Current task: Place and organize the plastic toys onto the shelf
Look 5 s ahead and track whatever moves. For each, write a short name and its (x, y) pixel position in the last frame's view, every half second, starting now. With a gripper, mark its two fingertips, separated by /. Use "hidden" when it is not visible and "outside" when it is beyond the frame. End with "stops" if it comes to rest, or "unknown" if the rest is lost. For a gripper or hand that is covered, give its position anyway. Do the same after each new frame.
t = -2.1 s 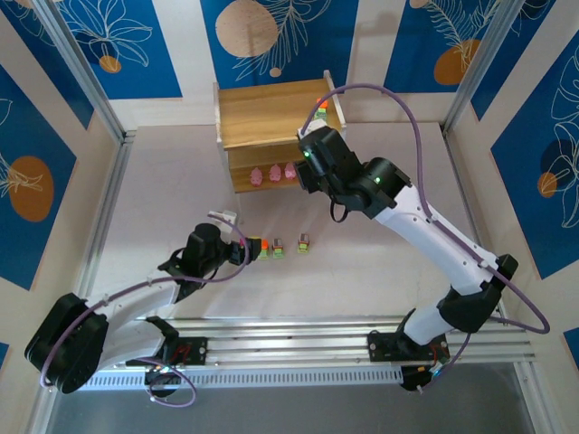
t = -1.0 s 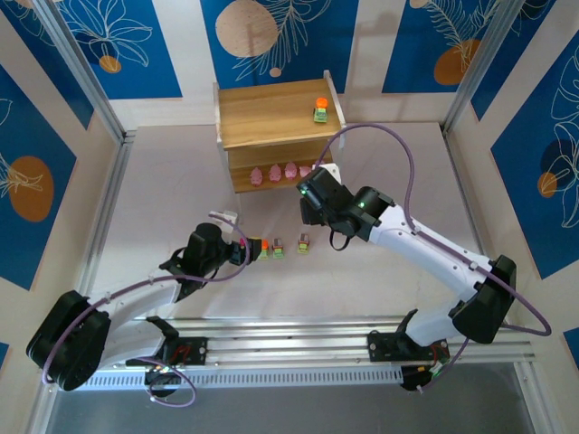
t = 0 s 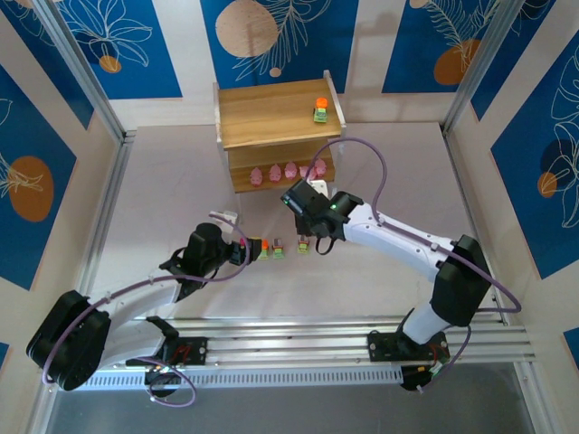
robot's right gripper: (306, 221)/(320, 220) (303, 230)/(315, 229) (299, 237)/(310, 235) (299, 240)/(311, 239) (300, 242)/(312, 241) (300, 241)/(312, 240) (299, 239)/(310, 238) (302, 239)/(309, 238) (303, 234)/(310, 233) (307, 225)/(314, 223) (306, 203)/(314, 202)

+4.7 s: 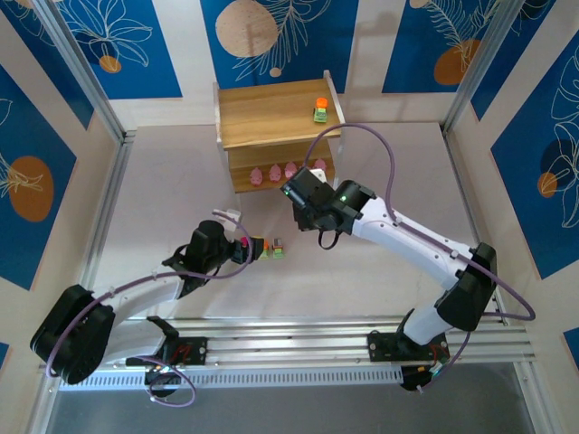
robot's left gripper: (235, 230)/(260, 238) (239, 231)/(264, 240) (246, 231)/(270, 244) stops
robot's right gripper: (307, 214)/(315, 212) (307, 194)/(315, 193) (305, 163)/(314, 161) (302, 131)/(311, 130) (307, 118)/(316, 117) (304, 115)/(312, 114) (302, 111)/(310, 110) (304, 111)/(312, 109) (302, 111)/(310, 109) (300, 110)/(313, 108) (300, 109)/(314, 106)

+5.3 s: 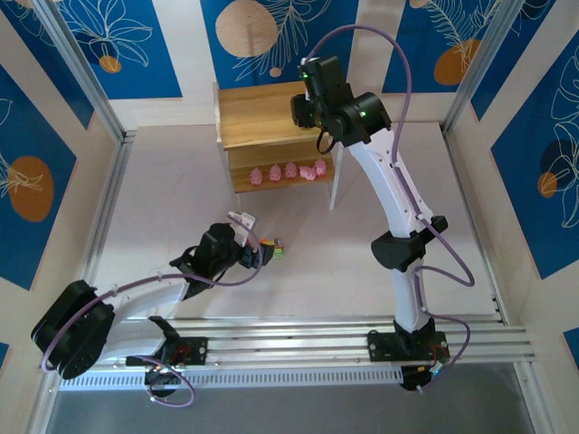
robot's left gripper: (246, 230)/(271, 243) (243, 228)/(270, 242) (234, 227)/(263, 239) (230, 229)/(260, 238) (224, 228)/(255, 237) (219, 231)/(250, 238) (216, 230)/(247, 236) stops
robot's right gripper: (299, 107)/(315, 104) (307, 125)/(324, 121) (313, 180)/(329, 176) (304, 214)/(319, 210) (288, 226)/(302, 223) (281, 237)/(294, 235) (278, 246)/(291, 243) (272, 246)/(285, 243) (273, 245)/(286, 242) (272, 244)/(283, 242) (271, 243)/(281, 241)

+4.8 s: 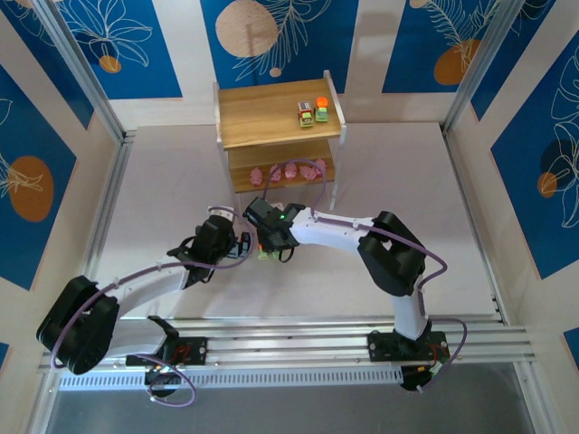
robot's left gripper: (214, 230)/(245, 235) (215, 231)/(246, 235) (214, 231)/(245, 235) (215, 231)/(246, 235) (215, 231)/(246, 235) (218, 230)/(248, 235) (222, 229)/(252, 235) (230, 230)/(259, 240) (234, 229)/(263, 240) stops
robot's right gripper: (270, 242)/(280, 240) (272, 244)/(282, 242) (273, 245)/(283, 242) (276, 247)/(284, 245) (280, 246)/(286, 244) (286, 234)/(293, 232) (289, 222)/(297, 220) (289, 201)/(297, 199) (290, 179)/(299, 176) (282, 153)/(290, 150) (285, 133)/(294, 131)

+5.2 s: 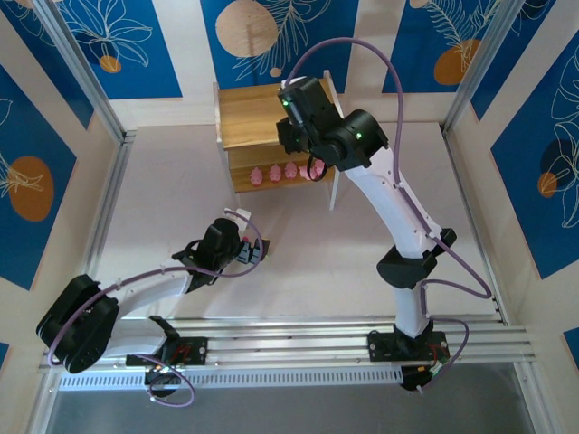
robot's right gripper: (290, 128)/(298, 126) (288, 115)/(297, 113) (286, 113)/(295, 111) (286, 115)/(294, 113) (287, 112)/(296, 110) (283, 112)/(293, 110) (282, 112)/(293, 109) (279, 112)/(292, 109) (283, 106)/(300, 101) (308, 143)/(325, 137) (320, 216)/(335, 211)

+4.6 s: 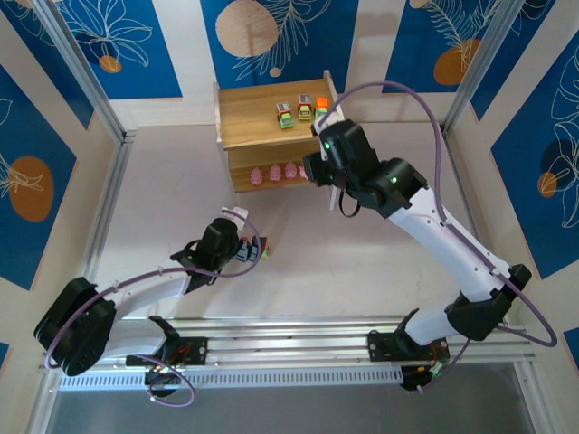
robot's left gripper: (232, 227)/(261, 237) (236, 238)/(260, 246) (242, 247)/(268, 249) (253, 245)/(278, 246) (258, 246)/(279, 246) (257, 253)/(277, 252) (261, 252)/(278, 251) (258, 252)/(274, 251) (259, 251)/(273, 250) stops
robot's right gripper: (311, 159)/(328, 153) (322, 223)/(336, 218) (319, 247)/(333, 243) (316, 243)/(329, 239) (320, 241)/(327, 239) stops

